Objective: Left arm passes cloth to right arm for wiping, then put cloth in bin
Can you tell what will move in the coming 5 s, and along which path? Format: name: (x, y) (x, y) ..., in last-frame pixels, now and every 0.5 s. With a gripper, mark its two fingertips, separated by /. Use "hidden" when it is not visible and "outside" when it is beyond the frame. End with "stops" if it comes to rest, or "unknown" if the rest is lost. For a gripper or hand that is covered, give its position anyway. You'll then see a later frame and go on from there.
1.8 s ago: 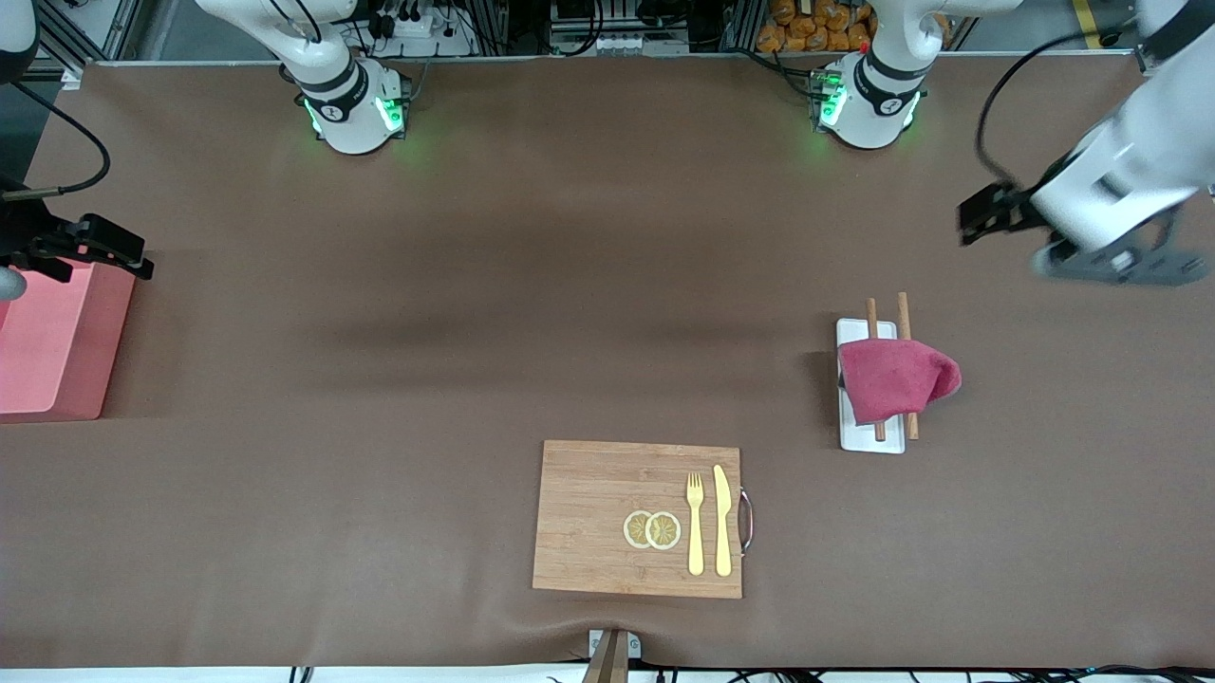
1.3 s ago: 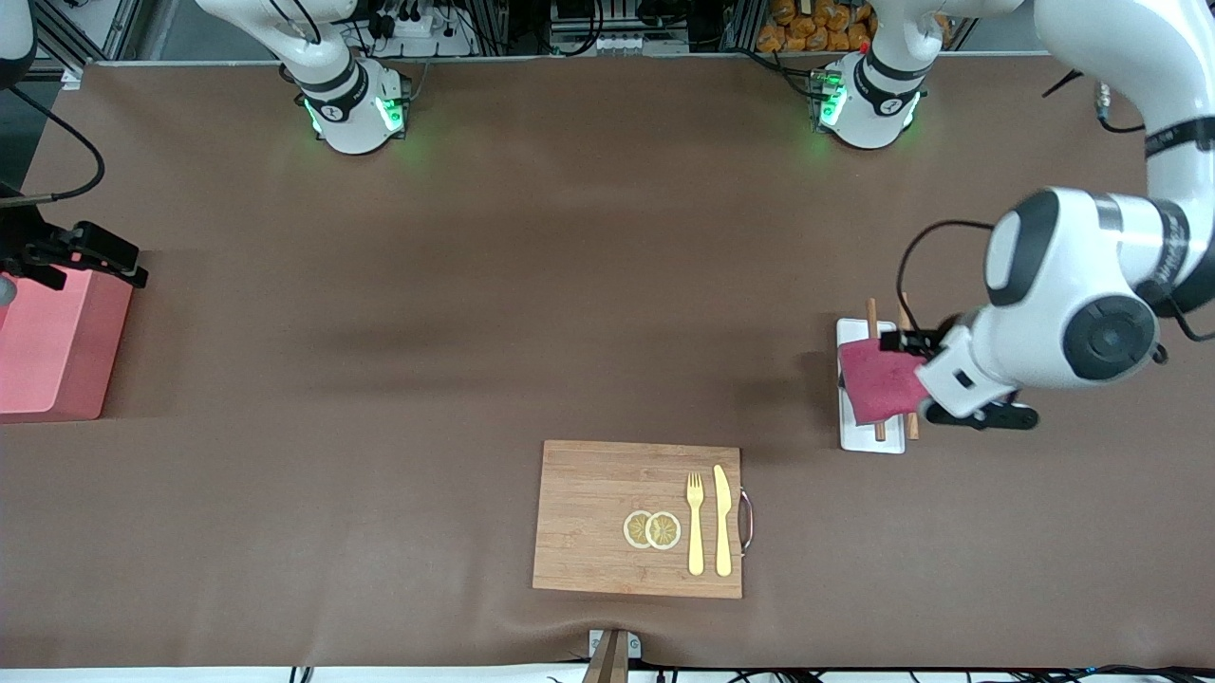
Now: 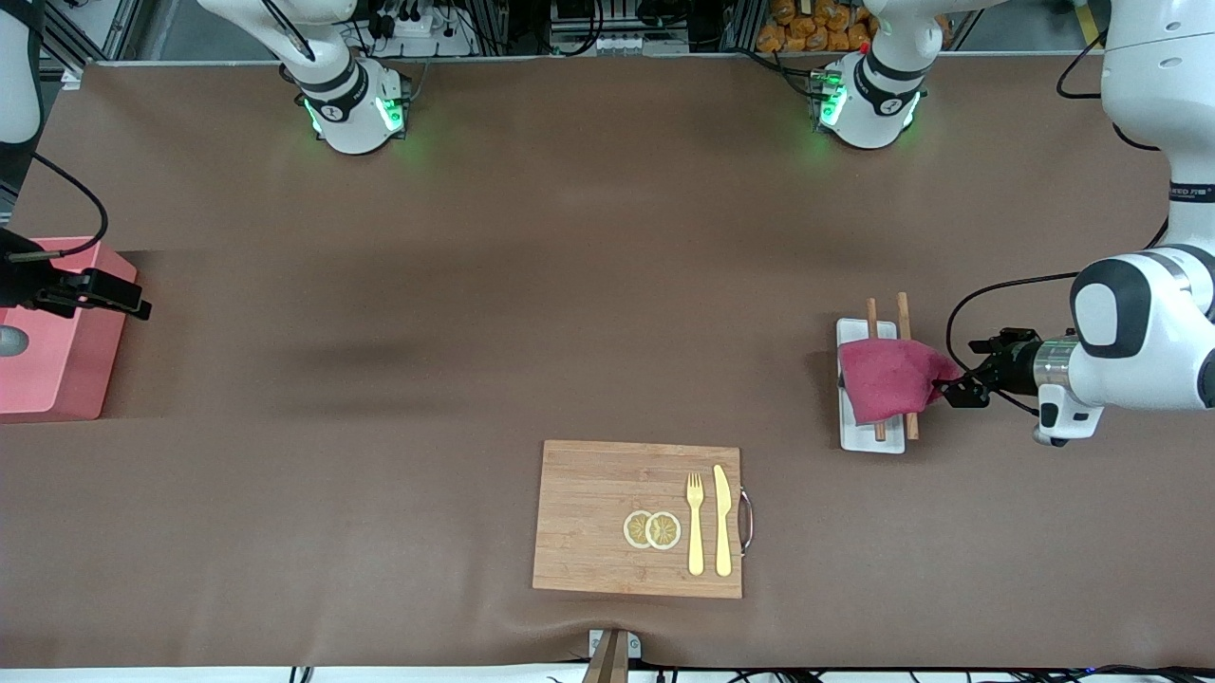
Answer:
pink cloth: (894, 378) (891, 378) (888, 378) (896, 376) (909, 373) (854, 348) (731, 299) (629, 277) (537, 268) (518, 263) (526, 265)
robot's left gripper: (938, 385)/(971, 348) (939, 374)/(961, 348) (946, 362)/(947, 362) (945, 366)/(945, 366) (984, 356)/(984, 356) (940, 343)/(940, 342) (775, 280)/(776, 279) (595, 227)/(596, 226) (506, 228)/(506, 228) stops
robot's right gripper: (77, 311)/(146, 313) (86, 303)/(152, 312) (122, 288)/(180, 308) (132, 281)/(187, 304) (153, 273)/(202, 304) (239, 247)/(268, 300) (370, 230)/(387, 296) (435, 246)/(448, 313) (491, 237)/(505, 303) (514, 239)/(526, 284) (532, 255)/(533, 258)

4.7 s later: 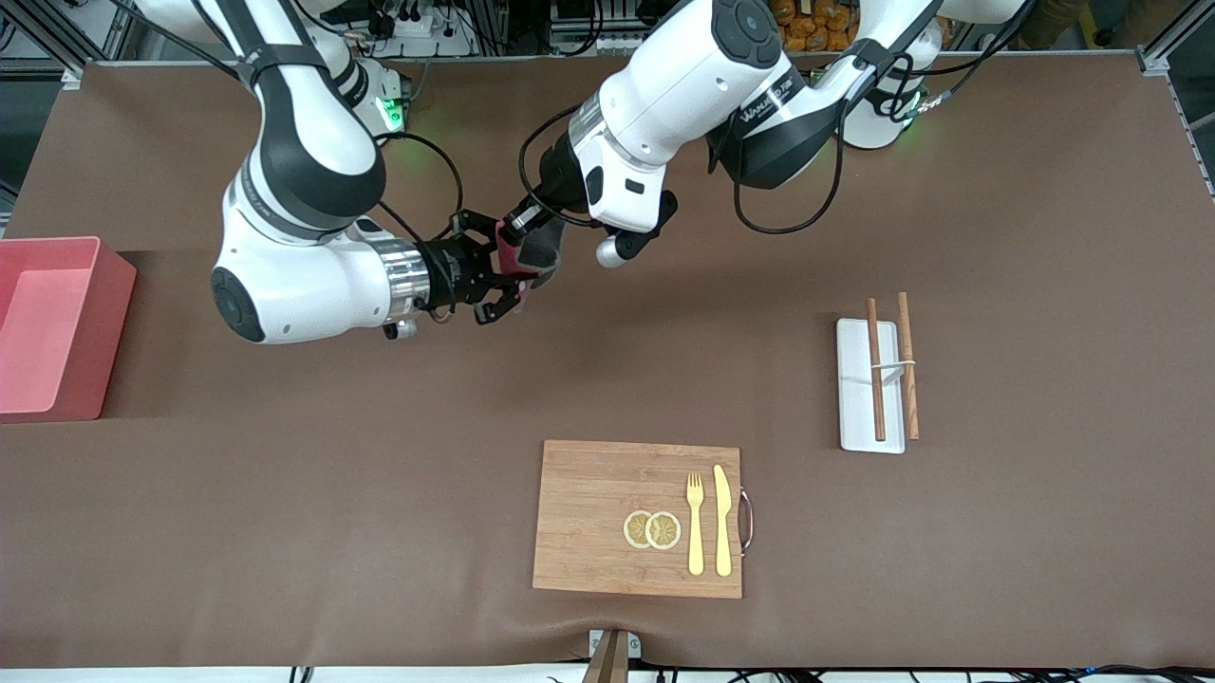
pink cloth: (522, 262) (528, 267) (494, 276) (471, 307) (477, 336) (395, 361) (256, 379) (223, 379) (246, 376) (341, 365) (408, 354)
robot's left gripper: (505, 234)/(505, 234) (505, 236)/(506, 235) (526, 283)/(552, 261) (692, 373)/(729, 328) (898, 375)/(944, 335) (1009, 296)/(1077, 274) (1014, 217)/(1092, 211) (1016, 216)/(1099, 218) (993, 219)/(1076, 224) (1000, 223)/(1084, 227) (999, 229)/(1081, 232)
robot's right gripper: (527, 240)/(536, 273) (522, 259)/(522, 261) (488, 274)/(489, 276) (461, 308)/(463, 310) (471, 337)/(473, 338) (393, 361)/(394, 362) (230, 377)/(232, 377) (154, 387)/(156, 387) (257, 378)/(259, 378) (348, 370)/(349, 371) (433, 361)/(435, 362)

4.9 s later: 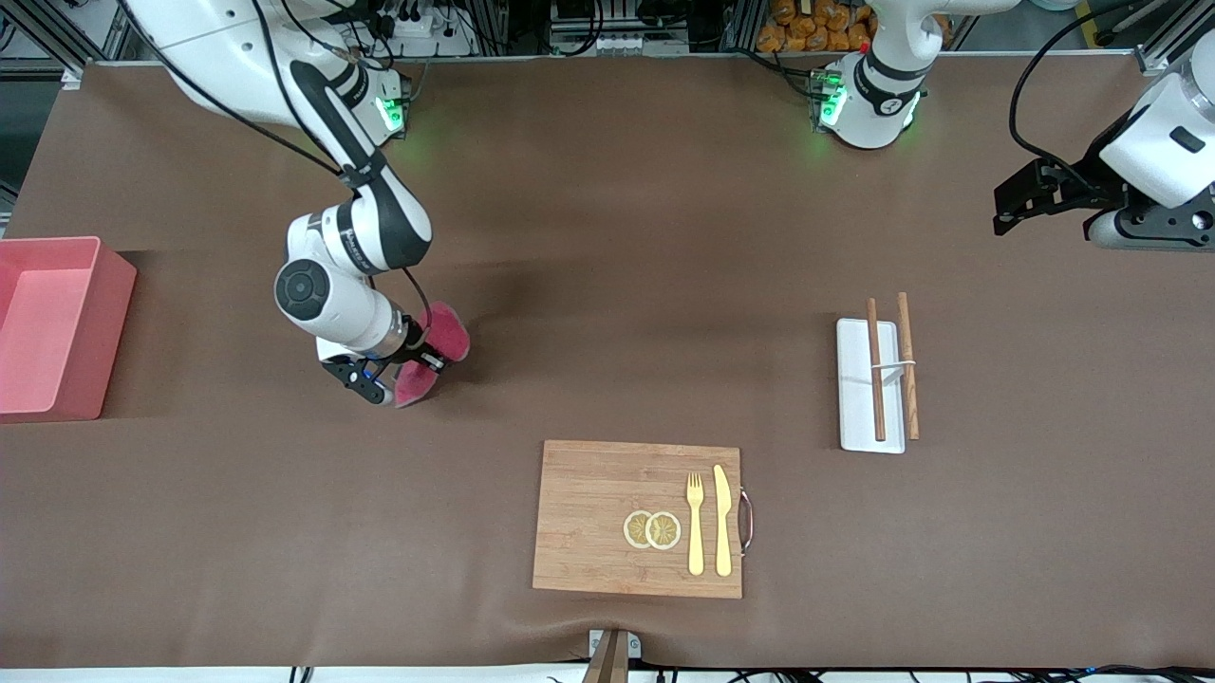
pink cloth: (431, 351) (312, 362) (111, 353) (9, 348) (35, 332) (40, 332) (38, 337) stops
robot's right gripper: (433, 359)/(435, 360) (298, 366)/(300, 367) (99, 351)/(101, 350) outside (24, 337)/(38, 332) outside/(18, 328) (37, 323)/(93, 319) (156, 309)/(220, 314) (153, 291)/(218, 299) (145, 310)/(211, 322) (127, 304)/(198, 317)

